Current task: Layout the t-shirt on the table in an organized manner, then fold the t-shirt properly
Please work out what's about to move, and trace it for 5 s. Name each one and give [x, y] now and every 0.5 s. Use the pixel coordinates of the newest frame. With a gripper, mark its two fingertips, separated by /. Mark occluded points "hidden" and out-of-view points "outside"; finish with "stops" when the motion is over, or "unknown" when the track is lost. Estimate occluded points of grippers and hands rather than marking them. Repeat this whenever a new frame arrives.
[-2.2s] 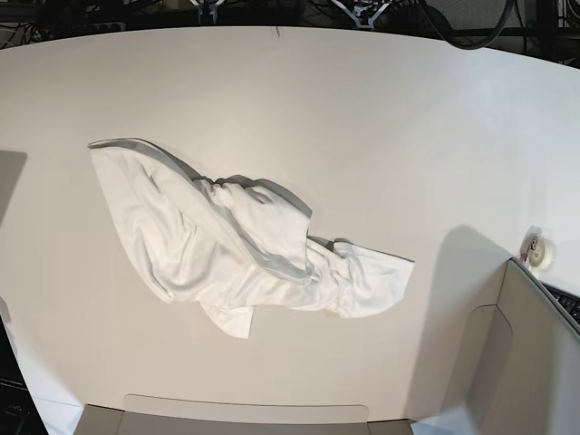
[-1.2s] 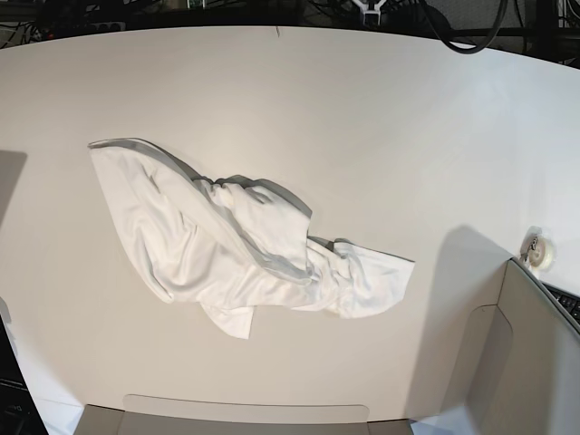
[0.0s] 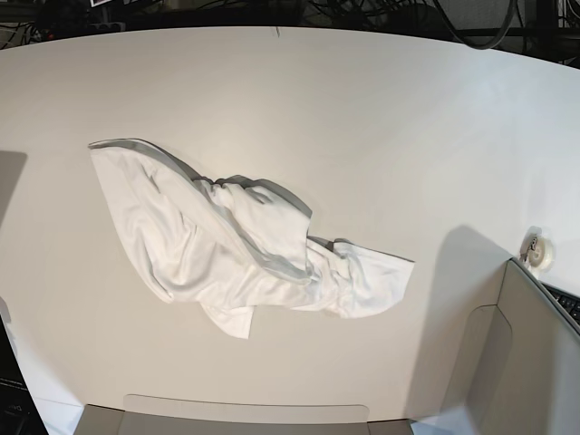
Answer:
white printed t-shirt: [236, 243] [236, 243] [236, 243] [236, 243] [236, 243] [236, 243] [237, 246] [236, 250] [228, 245] [221, 230] [221, 217]
robot's left gripper: outside [408, 84]/[402, 82] [395, 191]/[375, 179] [407, 190]/[388, 177] [406, 187]/[387, 175] [406, 186]/[387, 174] [401, 185]/[382, 173] [401, 181]/[382, 169] [398, 177]/[379, 165] [386, 167]/[368, 155] [393, 169]/[376, 156]
robot's right gripper: [100, 24]/[100, 24] [113, 115]/[94, 115] [203, 255]/[172, 259] [313, 252]/[274, 264] [276, 273]/[238, 280] [296, 255]/[259, 267] [287, 242]/[261, 251] [246, 302]/[244, 302] [85, 207]/[83, 207] [197, 106]/[177, 110] [299, 156]/[266, 175]

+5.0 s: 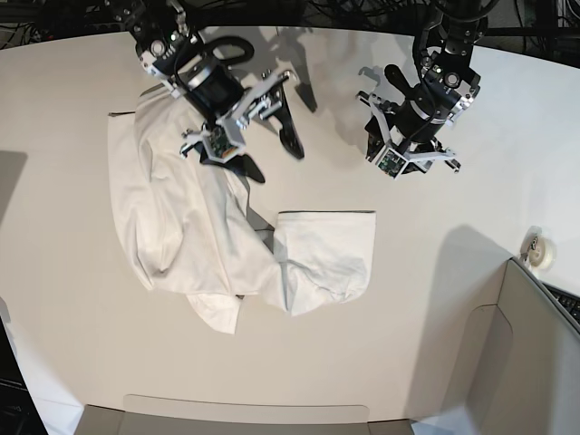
white printed t-shirt: [221, 217] [222, 212] [222, 212] [239, 202] [267, 183] [268, 175] [270, 167] [270, 165] [270, 165] [270, 165] [282, 206]
robot's left gripper: [393, 169]/[376, 156] [382, 160]/[380, 159] [340, 224]/[338, 223] [329, 258]/[327, 258] [282, 274]/[276, 271] [360, 346]/[338, 338] [380, 252]/[361, 243] [425, 256]/[406, 249] [441, 238]/[422, 230] [435, 232]/[417, 223] [437, 225]/[418, 217]
robot's right gripper: [299, 156]/[266, 175] [157, 287]/[150, 286] [155, 256]/[149, 256] [185, 147]/[179, 149] [339, 120]/[335, 126] [302, 196]/[296, 201] [216, 238]/[191, 243] [271, 280]/[239, 288] [245, 317]/[220, 308] [258, 304]/[235, 297] [255, 383]/[253, 382]

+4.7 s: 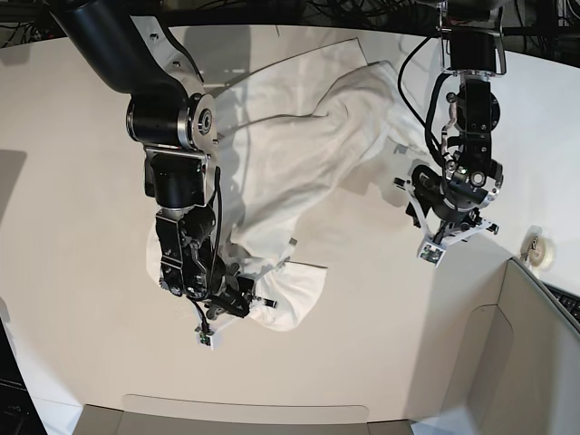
white printed t-shirt: [270, 165] [290, 233] [237, 217] [171, 155] [192, 154] [225, 149] [241, 149] [243, 154] [246, 156] stops
robot's left gripper: [436, 231]/[417, 222] [445, 229]/[426, 221] [447, 233]/[428, 225] [428, 220]/[410, 212] [401, 169]/[384, 161] [312, 146]/[300, 137] [360, 185]/[348, 182] [430, 219]/[418, 215] [416, 95]/[399, 91] [367, 97]/[351, 95] [310, 72]/[297, 74]
robot's right gripper: [252, 303]/[251, 303] [308, 431]/[306, 431] [149, 205]/[148, 205] [89, 140]/[86, 139] [151, 118]/[149, 119] [206, 118]/[204, 119] [233, 107]/[231, 108] [206, 148]/[204, 149] [207, 150]/[206, 150] [208, 143]/[207, 144] [205, 142]/[203, 143]

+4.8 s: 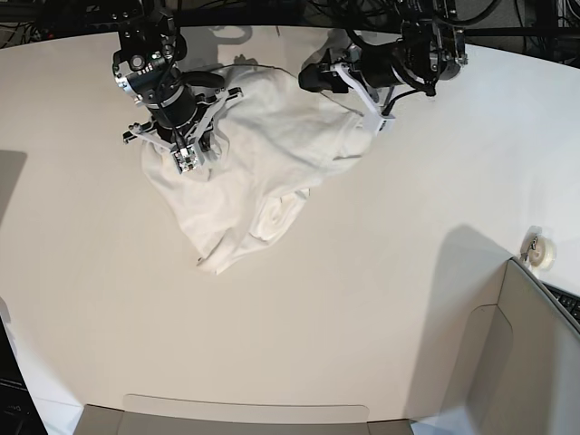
white printed t-shirt: [250, 158] [250, 158] [250, 158] [271, 179] [303, 208] [356, 235] [377, 240] [385, 243] [389, 254] [392, 274] [375, 288]
robot's left gripper: [323, 80]/[307, 80] [300, 75]/[287, 76] [281, 77]/[272, 78] [320, 131]/[318, 131] [387, 222]/[386, 222] [442, 286]/[441, 286] [465, 320]/[464, 320] [470, 340]/[469, 340] [474, 378]/[472, 377] [454, 431]/[453, 430] outside
robot's right gripper: [205, 142]/[203, 143] [205, 144]/[203, 145] [204, 144]/[202, 145] [201, 158]/[199, 158] [254, 222]/[252, 223] [289, 261]/[287, 262] [293, 239]/[281, 245] [298, 216]/[275, 229] [326, 198]/[296, 221] [327, 197]/[296, 220] [335, 201]/[304, 223]

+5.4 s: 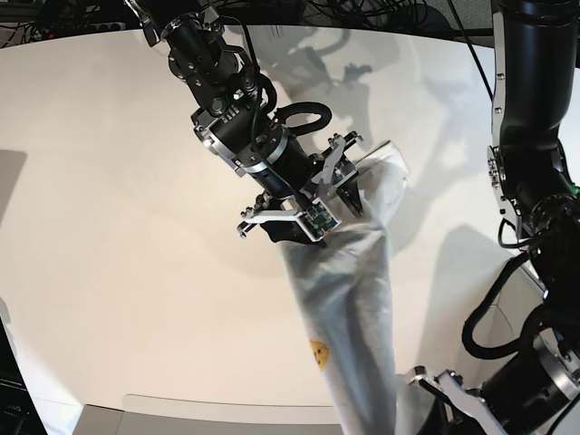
white printed t-shirt: [355, 297] [370, 295] [366, 308] [365, 310] [366, 313] [371, 315] [381, 316] [409, 311] [438, 306] [361, 263] [281, 207]
robot's left gripper: outside outside outside outside outside outside outside outside outside [224, 388]/[222, 387] [211, 344]/[183, 330]
robot's right gripper: [354, 207]/[323, 231] [339, 232]/[337, 234] [398, 206]/[352, 251] [399, 215]/[355, 259] [385, 233]/[369, 248] [386, 251]/[384, 253] [401, 243]/[399, 245] [475, 266]/[474, 268] [453, 320]/[450, 322] [203, 213]/[201, 213] [232, 138]/[182, 153]

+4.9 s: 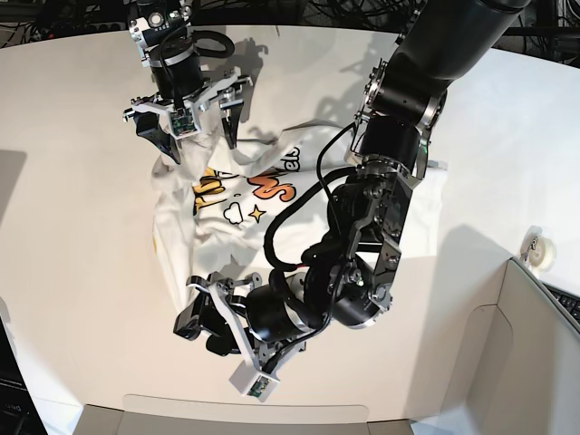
white printed t-shirt: [281, 207] [279, 207] [275, 207] [270, 200] [263, 194] [262, 194] [261, 194] [262, 196] [267, 205] [278, 203] [282, 204]
robot's left gripper: [208, 343]/[180, 329] [322, 325]/[298, 313] [395, 216]/[394, 216] [418, 179]/[415, 179] [447, 183]/[445, 183] [439, 176]/[436, 176] [428, 190]/[427, 189] [388, 199]/[387, 199] [402, 196]/[402, 196] [416, 190]/[415, 190] [412, 188]/[412, 188]
robot's right gripper: [229, 141]/[181, 154] [259, 168]/[208, 185] [266, 221]/[266, 221] [194, 161]/[194, 161] [84, 141]/[83, 141] [223, 163]/[223, 163] [216, 153]/[216, 153] [217, 151]/[217, 151] [143, 159]/[142, 159] [87, 171]/[86, 171] [224, 191]/[223, 191]

